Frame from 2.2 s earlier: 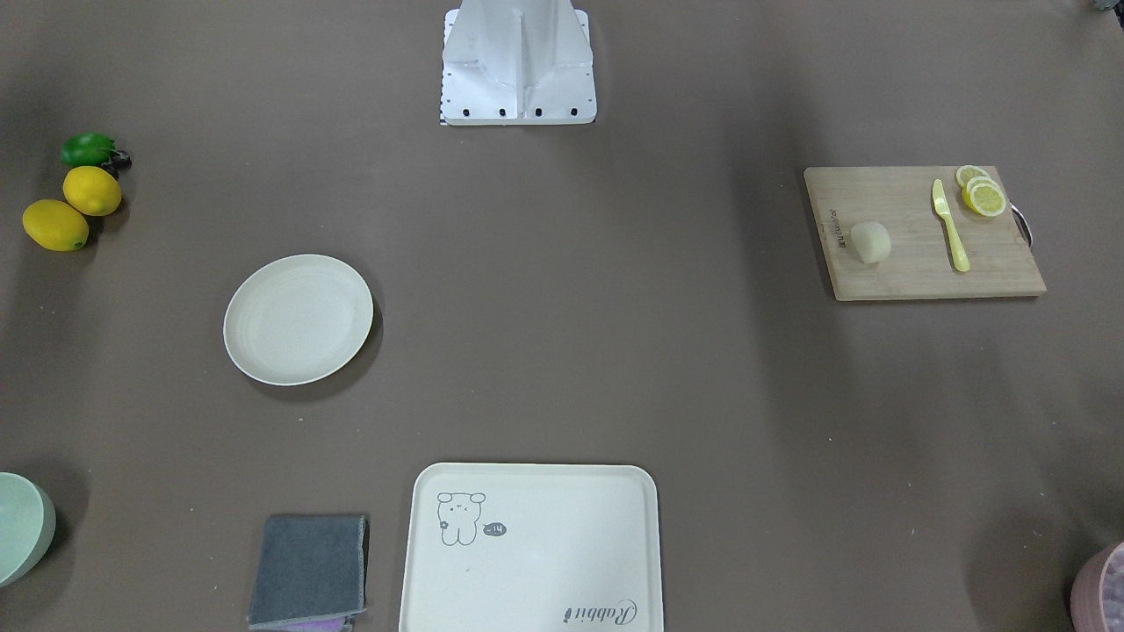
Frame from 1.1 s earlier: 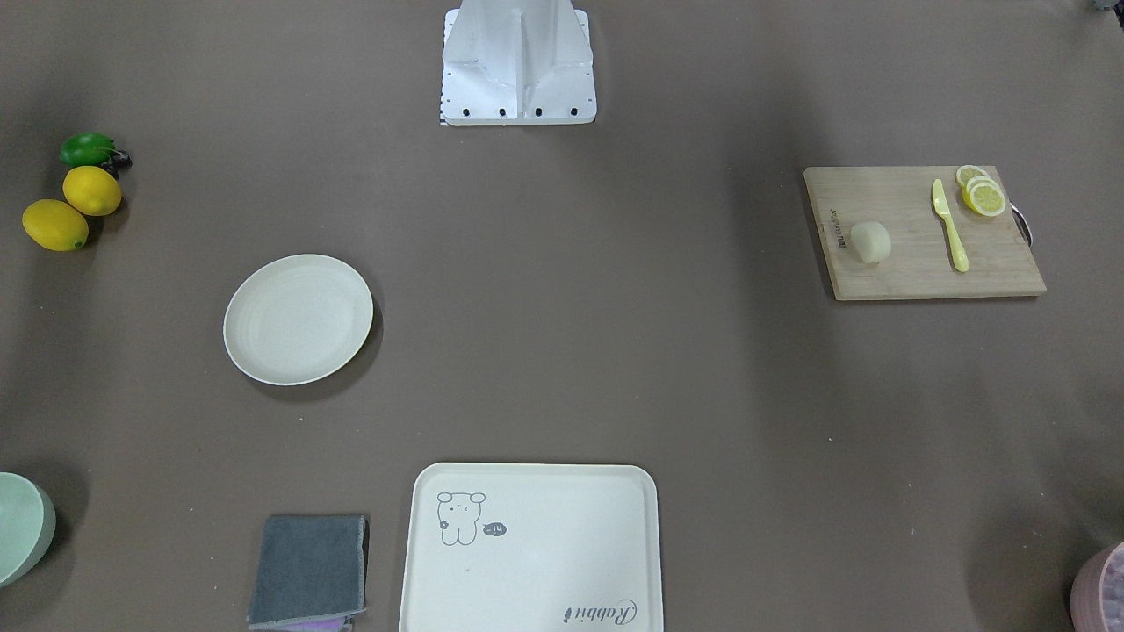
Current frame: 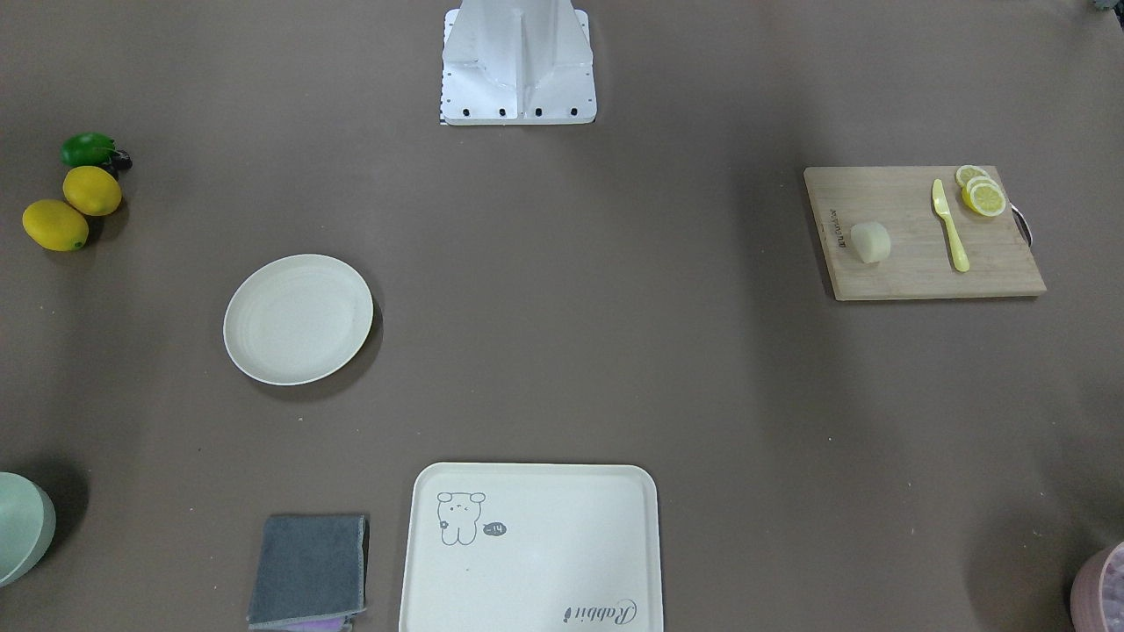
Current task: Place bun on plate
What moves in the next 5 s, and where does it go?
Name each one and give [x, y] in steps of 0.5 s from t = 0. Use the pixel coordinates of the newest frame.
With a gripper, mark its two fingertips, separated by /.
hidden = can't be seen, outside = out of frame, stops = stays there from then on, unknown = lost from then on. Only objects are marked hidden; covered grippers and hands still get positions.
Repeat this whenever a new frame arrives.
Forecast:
round cream plate: [299, 320] [299, 320] [299, 320] [300, 318] [304, 313] [309, 308] [383, 293] [468, 278] [533, 252] [544, 251] [546, 254]
robot's left gripper: outside [1078, 207]/[1026, 179] [1053, 225]/[997, 202] [1051, 227]/[995, 203] [1050, 230]/[993, 206] [1050, 235]/[993, 210] [1049, 234]/[992, 210] [1050, 234]/[993, 210] [1050, 234]/[994, 210] [1051, 233]/[994, 210] [1035, 234]/[979, 219]
robot's right gripper: outside [99, 255]/[26, 262] [213, 278]/[147, 279] [265, 295]/[211, 299] [261, 308]/[217, 312] [248, 310]/[243, 311] [285, 292]/[282, 292] [401, 272]/[398, 272] [474, 239]/[471, 239] [491, 245]/[465, 243] [444, 256]/[383, 252]

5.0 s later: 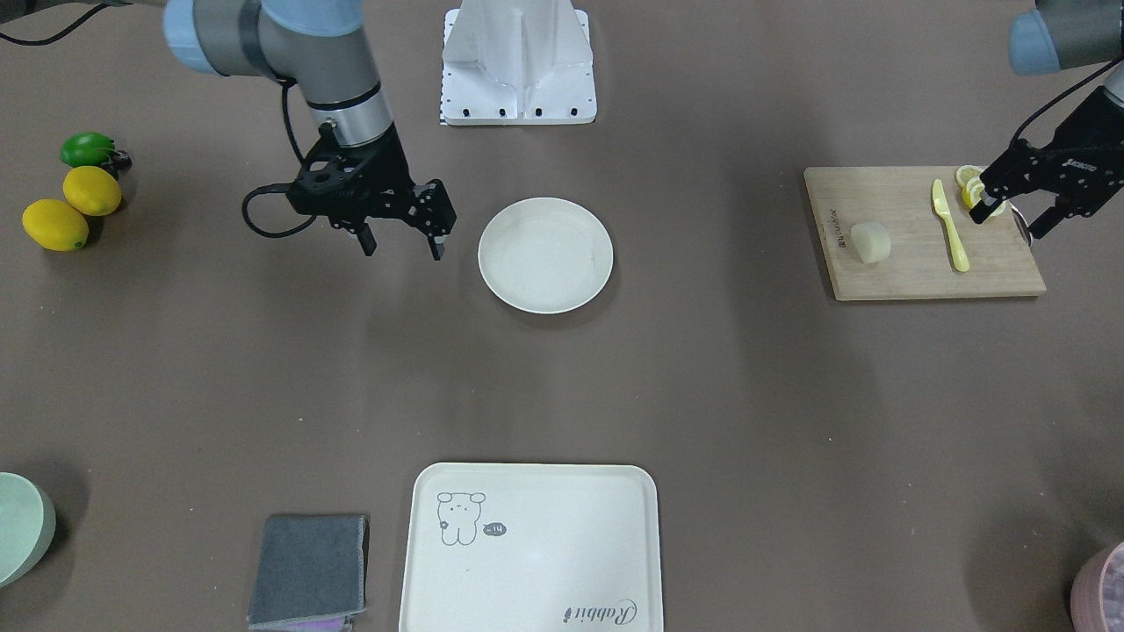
pale white bun: [869, 242] [869, 242] [870, 242] [872, 242] [795, 246] [717, 250] [642, 253] [572, 256] [510, 258] stops
robot's left gripper: [1032, 234]/[976, 219] [959, 237]/[906, 231] [906, 239]/[855, 237] [892, 246]/[855, 245] [865, 242]/[856, 241] [784, 258]/[775, 256] [622, 252]/[613, 251] [554, 242]/[540, 241] [569, 241]/[523, 236] [604, 232]/[546, 226] [763, 224]/[695, 221]
robot's right gripper: [437, 257]/[375, 253] [312, 270]/[240, 272] [218, 266]/[141, 275] [207, 266]/[129, 274] [197, 265]/[119, 273] [159, 254]/[79, 260] [65, 231]/outside outside outside outside outside

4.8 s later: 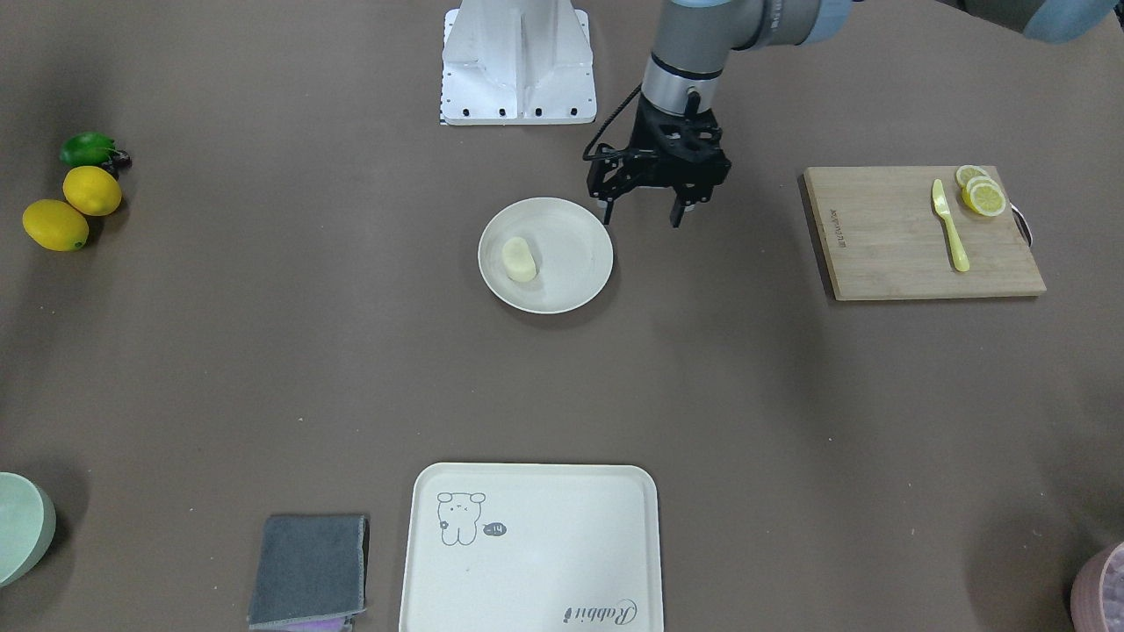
robot's left gripper: [670, 224]/[607, 220] [896, 230]/[819, 224] outside/[1084, 210] outside outside outside outside outside outside stops

